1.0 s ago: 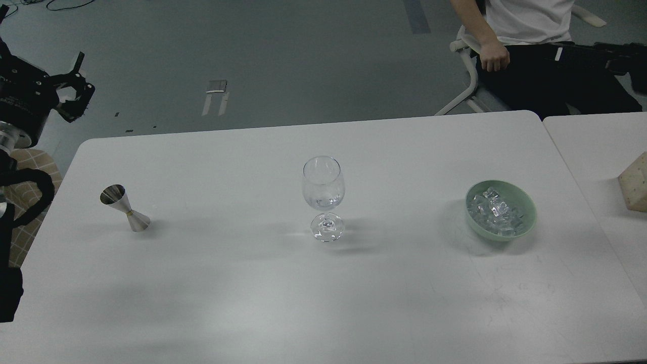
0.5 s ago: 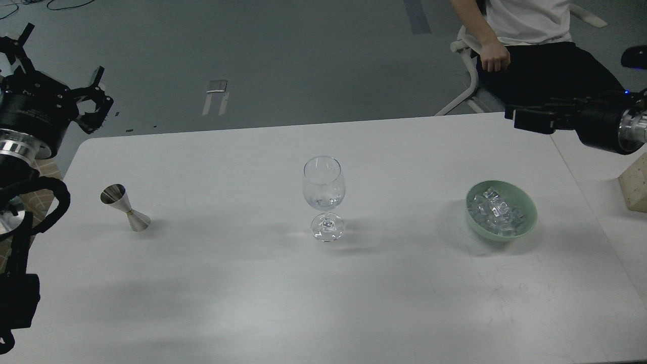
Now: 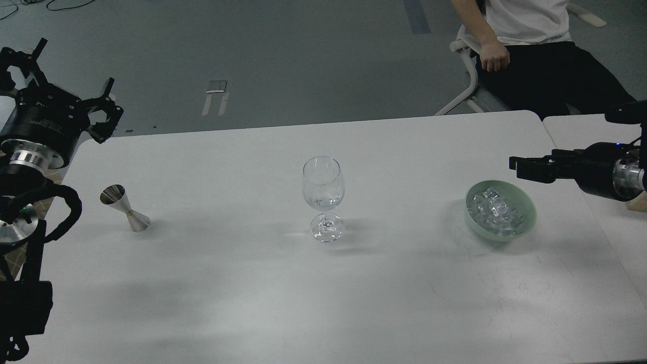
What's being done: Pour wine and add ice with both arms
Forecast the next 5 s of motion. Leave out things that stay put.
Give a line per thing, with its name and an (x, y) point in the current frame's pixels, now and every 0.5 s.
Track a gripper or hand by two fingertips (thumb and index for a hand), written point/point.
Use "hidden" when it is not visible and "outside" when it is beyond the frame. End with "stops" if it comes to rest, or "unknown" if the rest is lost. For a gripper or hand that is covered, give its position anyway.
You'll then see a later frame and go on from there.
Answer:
clear ice cube: (499, 208) (499, 208) (499, 208) (499, 208) (499, 208) (499, 208) (499, 207) (498, 204) (470, 166) (438, 139) (372, 105)
robot's left gripper: (44, 43)/(106, 78) (54, 48)/(115, 80) (63, 52)/(123, 83) (63, 56)/(124, 85) (69, 62)/(128, 90) (72, 67)/(130, 96) (72, 71)/(130, 98) (72, 71)/(130, 98) (70, 66)/(129, 95) stops
robot's right gripper: (511, 165)/(545, 159) (493, 193)/(519, 185) (493, 206)/(518, 200) (484, 212)/(508, 205) (487, 214)/(508, 208) (491, 214)/(507, 210) (493, 216)/(502, 213) (492, 212)/(500, 210) (491, 161)/(499, 159) (428, 146)/(436, 143) (365, 110)/(374, 105)

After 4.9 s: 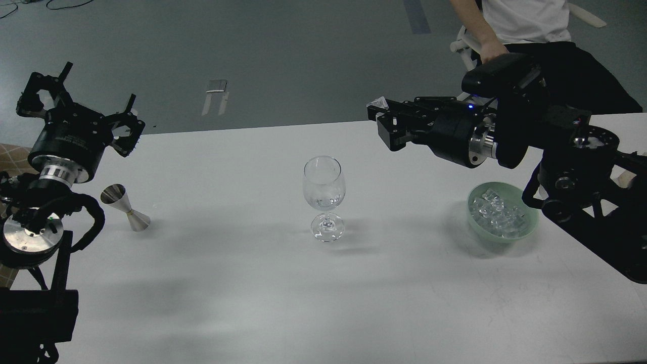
clear ice cube: (378, 104) (344, 108) (321, 135) (323, 142) (324, 156) (323, 176) (322, 196) stops
hand on the left: (508, 58)/(504, 68) (502, 58)/(492, 63) (500, 56)/(492, 62) (500, 56)/(491, 62) (499, 56)/(490, 62) (499, 56)/(490, 62) (499, 56)/(490, 62) outside outside (499, 56)/(490, 62) (500, 55)/(493, 61)
hand on the right: outside (567, 50)/(575, 57) (566, 54)/(591, 71) (564, 51)/(591, 70) (563, 51)/(591, 70) (563, 51)/(591, 70) (563, 51)/(591, 70) (563, 51)/(591, 70) outside (563, 51)/(592, 70) (564, 51)/(592, 70)
robot's left gripper: (70, 66)/(129, 95) (69, 67)/(127, 96) (69, 70)/(127, 98) (69, 69)/(127, 97) (67, 69)/(126, 97) (67, 70)/(125, 98) (66, 70)/(125, 98) (68, 74)/(126, 102) (72, 78)/(129, 106) (76, 86)/(130, 113) (70, 79)/(124, 105)
robot's right gripper: (373, 118)/(381, 114) (336, 120)/(345, 115) (313, 146)/(322, 142) (318, 151)/(326, 147) (314, 160)/(323, 155) (314, 164)/(327, 158) (310, 164)/(328, 155) (305, 76)/(344, 79) outside/(405, 1) outside/(488, 3) outside/(513, 9)

